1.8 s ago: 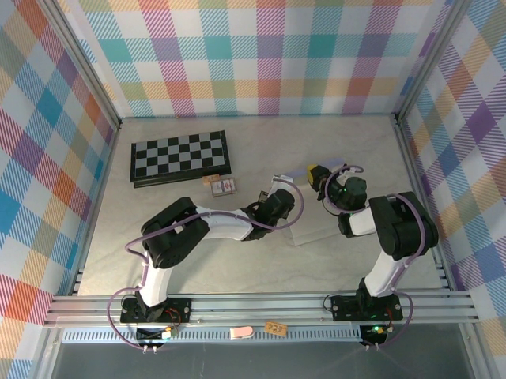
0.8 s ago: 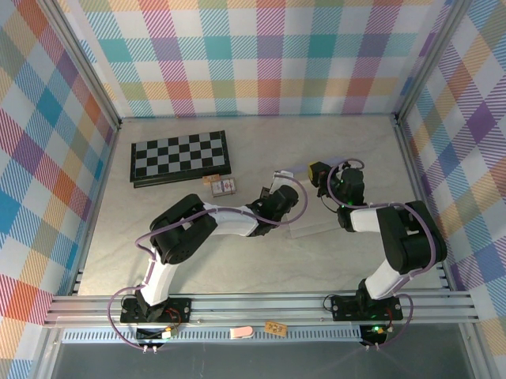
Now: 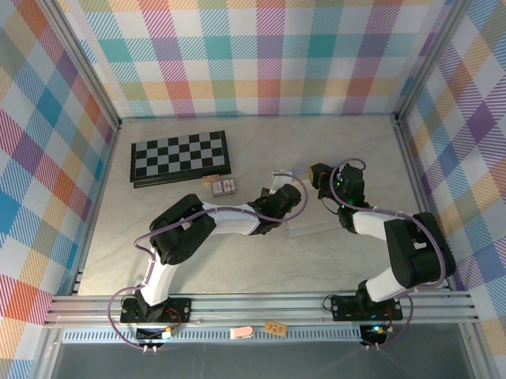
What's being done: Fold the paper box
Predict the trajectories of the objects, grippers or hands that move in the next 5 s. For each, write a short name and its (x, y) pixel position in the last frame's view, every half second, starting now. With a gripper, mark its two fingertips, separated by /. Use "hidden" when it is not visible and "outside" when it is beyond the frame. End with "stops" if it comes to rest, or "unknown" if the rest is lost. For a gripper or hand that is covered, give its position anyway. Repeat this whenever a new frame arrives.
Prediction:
lavender and white paper box: (315, 197) (310, 205) (304, 190) (294, 197) (295, 204) (295, 210) (295, 211) (296, 209) (296, 207) (296, 203) (296, 198)
robot's left gripper: (279, 186)/(279, 186) (276, 186)/(276, 186) (264, 180)/(264, 180) (251, 191)/(251, 191) (255, 196)/(255, 196) (255, 201)/(255, 201) (256, 198)/(256, 198) (257, 197)/(257, 197) (257, 197)/(257, 197) (258, 194)/(258, 194) (257, 181)/(257, 181)
robot's right gripper: (309, 167)/(309, 168) (313, 142)/(315, 161) (332, 132)/(340, 152) (328, 155)/(340, 171) (315, 170)/(325, 187) (328, 170)/(335, 181) (321, 162)/(329, 171) (314, 169)/(322, 179) (310, 170)/(315, 178) (312, 165)/(313, 167) (328, 164)/(335, 175)

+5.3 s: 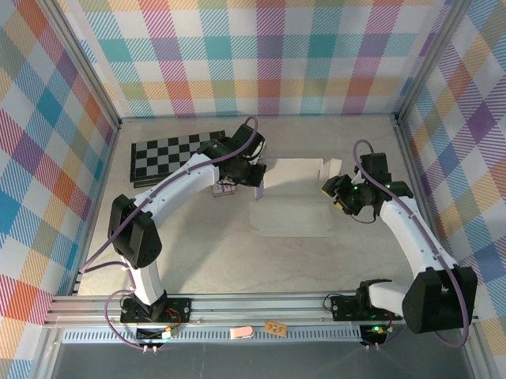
robot's right gripper: (325, 190)/(334, 201) (321, 193)/(331, 202) (323, 188)/(328, 193) (321, 185)/(326, 188) (317, 184)/(323, 186) (318, 180)/(327, 182) (316, 179)/(326, 182) (322, 189)/(336, 194) (321, 187)/(329, 190) (320, 186)/(327, 188) (315, 186)/(323, 187)

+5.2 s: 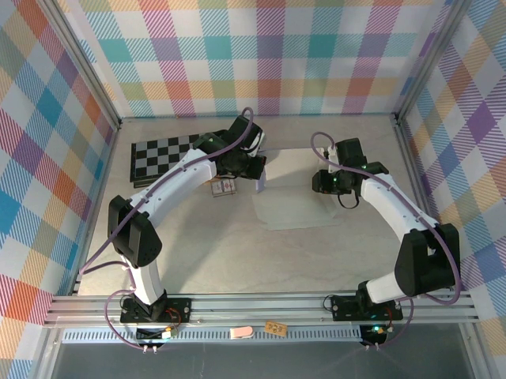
lavender and white paper box: (295, 187) (293, 189) (291, 192) (290, 196) (291, 202) (292, 207) (292, 210) (293, 213) (290, 209) (289, 211) (289, 217)
robot's left gripper: (258, 172)/(258, 172) (258, 174)/(258, 174) (256, 176)/(256, 176) (256, 192)/(256, 192) (258, 199)/(260, 200) (257, 204)/(261, 204) (259, 205)/(261, 205) (257, 206)/(257, 206) (253, 184)/(254, 184) (251, 203)/(251, 203) (253, 208)/(253, 208)
robot's right gripper: (314, 185)/(322, 186) (313, 184)/(323, 184) (315, 184)/(316, 184) (316, 203)/(317, 203) (318, 214)/(318, 214) (315, 213)/(315, 214) (315, 213)/(315, 213) (322, 198)/(323, 199) (335, 178)/(339, 179) (322, 193)/(330, 195) (292, 206)/(297, 208)

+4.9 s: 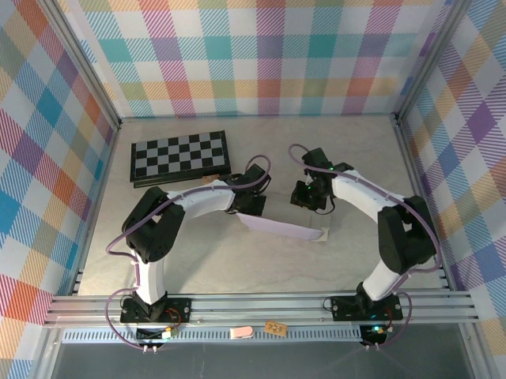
lavender and white paper box: (289, 217) (289, 217) (289, 216) (289, 217) (285, 218) (279, 216) (277, 215) (276, 213) (276, 210) (276, 208) (278, 200)
robot's left gripper: (253, 208)/(253, 208) (253, 209)/(257, 210) (254, 214)/(264, 214) (255, 215)/(258, 216) (248, 210)/(248, 210) (247, 200)/(248, 200) (244, 199)/(245, 199) (245, 204)/(245, 204) (242, 206)/(245, 207) (243, 207)/(243, 207) (244, 193)/(245, 193)
robot's right gripper: (294, 203)/(301, 206) (293, 216)/(298, 217) (296, 226)/(300, 226) (297, 226)/(300, 226) (301, 221)/(307, 222) (299, 215)/(307, 217) (299, 218)/(307, 220) (298, 219)/(306, 221) (287, 210)/(293, 212) (288, 210)/(295, 212) (312, 191)/(320, 195)

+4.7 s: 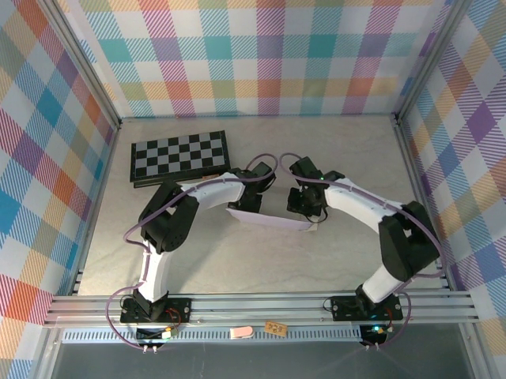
lavender and white paper box: (276, 208) (280, 195) (283, 181) (286, 175) (287, 175) (287, 177) (287, 178) (290, 176) (293, 173) stops
robot's left gripper: (243, 206)/(244, 206) (245, 175)/(246, 175) (244, 161)/(245, 161) (251, 155)/(252, 155) (252, 156)/(253, 156) (254, 156)/(254, 157) (255, 155)/(255, 156) (258, 152)/(258, 153) (265, 150)/(265, 150) (266, 146)/(266, 146) (266, 145)/(266, 146)
robot's right gripper: (292, 208)/(299, 210) (326, 187)/(335, 193) (323, 187)/(333, 195) (320, 183)/(329, 193) (317, 183)/(322, 191) (325, 179)/(331, 190) (328, 185)/(334, 197) (316, 179)/(325, 190) (321, 170)/(331, 179) (323, 177)/(334, 187) (324, 177)/(331, 183)

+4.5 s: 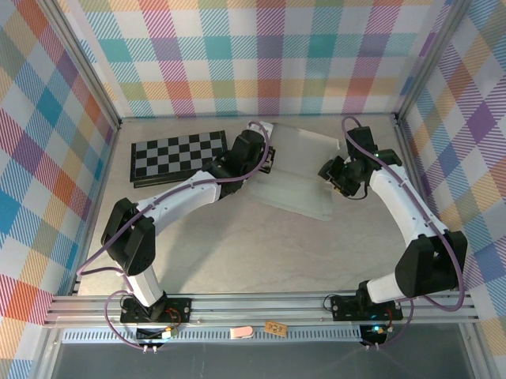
lavender and white paper box: (293, 171) (291, 170) (290, 170) (288, 170) (288, 160) (286, 137) (282, 127) (279, 128) (277, 128) (276, 129) (276, 134)
robot's left gripper: (266, 146)/(266, 146) (266, 145)/(266, 146) (265, 145)/(266, 145) (264, 145)/(265, 145) (262, 142)/(263, 143) (252, 128)/(252, 128) (255, 136)/(255, 136) (256, 138)/(256, 137) (256, 138)/(256, 137) (255, 138)/(255, 138) (253, 141)/(254, 140)
robot's right gripper: (323, 177)/(334, 187) (324, 177)/(331, 183) (318, 172)/(324, 178) (308, 173)/(313, 179) (303, 162)/(312, 170) (355, 111)/(358, 121) (337, 116)/(338, 123) (322, 116)/(323, 124) (314, 114)/(317, 122) (308, 120)/(314, 126) (304, 130)/(313, 135)

